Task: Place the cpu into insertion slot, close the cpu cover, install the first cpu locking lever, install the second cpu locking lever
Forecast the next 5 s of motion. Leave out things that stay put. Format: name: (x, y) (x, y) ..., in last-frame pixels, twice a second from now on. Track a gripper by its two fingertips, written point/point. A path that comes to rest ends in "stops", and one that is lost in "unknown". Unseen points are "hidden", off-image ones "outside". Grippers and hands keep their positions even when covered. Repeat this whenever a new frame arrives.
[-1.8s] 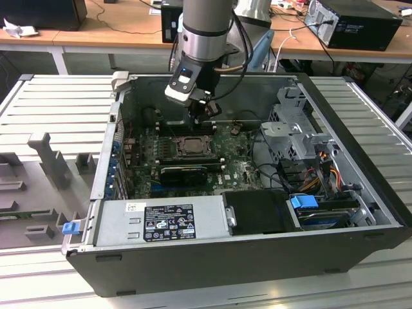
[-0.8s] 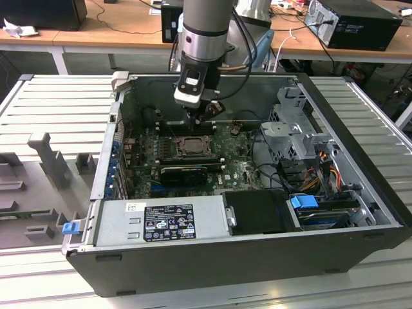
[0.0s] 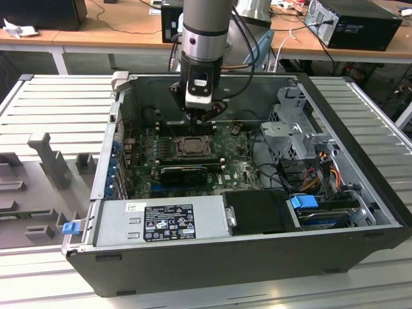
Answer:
gripper: (195, 132)/(195, 132) (195, 132)/(195, 132) (195, 132)/(195, 132) (196, 132)/(195, 132) (197, 132)/(197, 132) (197, 131)/(197, 131) (198, 131)/(198, 131) (192, 131)/(192, 131) (183, 132)/(182, 132) (174, 132)/(173, 132) (169, 132)/(168, 132)

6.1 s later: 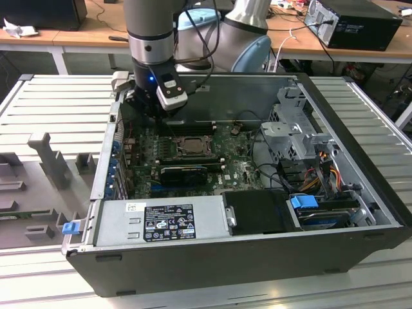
thin metal cpu locking lever: (170, 129) (171, 129) (172, 128) (172, 128) (174, 128) (175, 127) (178, 128) (181, 128) (190, 131) stops
gripper: (159, 130)/(159, 130) (158, 126)/(158, 126) (160, 126)/(159, 126) (164, 126)/(163, 126) (167, 126)/(166, 126) (170, 126)/(170, 126) (172, 126)/(172, 126) (174, 126)/(174, 126) (176, 126)/(176, 126) (178, 126)/(178, 126) (182, 126)/(182, 126)

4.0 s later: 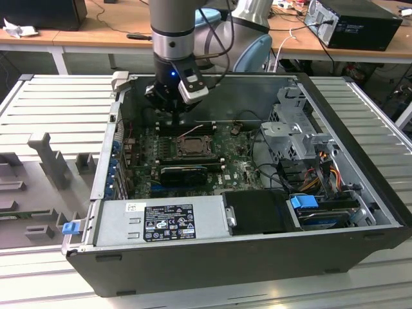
gripper: (176, 126)/(176, 126) (178, 126)/(178, 126) (182, 126)/(182, 126) (185, 126)/(185, 126) (188, 126)/(187, 126) (189, 126)/(189, 126) (190, 126)/(190, 126) (193, 128)/(192, 128) (194, 128)/(194, 128) (197, 130)/(197, 130) (198, 132)/(197, 132)

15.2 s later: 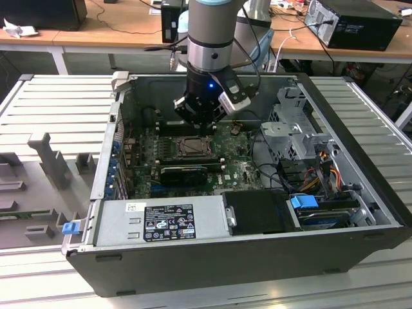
gripper: (202, 137)/(202, 137) (202, 139)/(202, 139) (203, 141)/(202, 141) (203, 143)/(203, 143) (203, 144)/(203, 144) (203, 143)/(202, 143) (202, 148)/(201, 148) (195, 150)/(195, 150) (190, 153)/(190, 153) (186, 154)/(186, 154) (183, 156)/(182, 156)

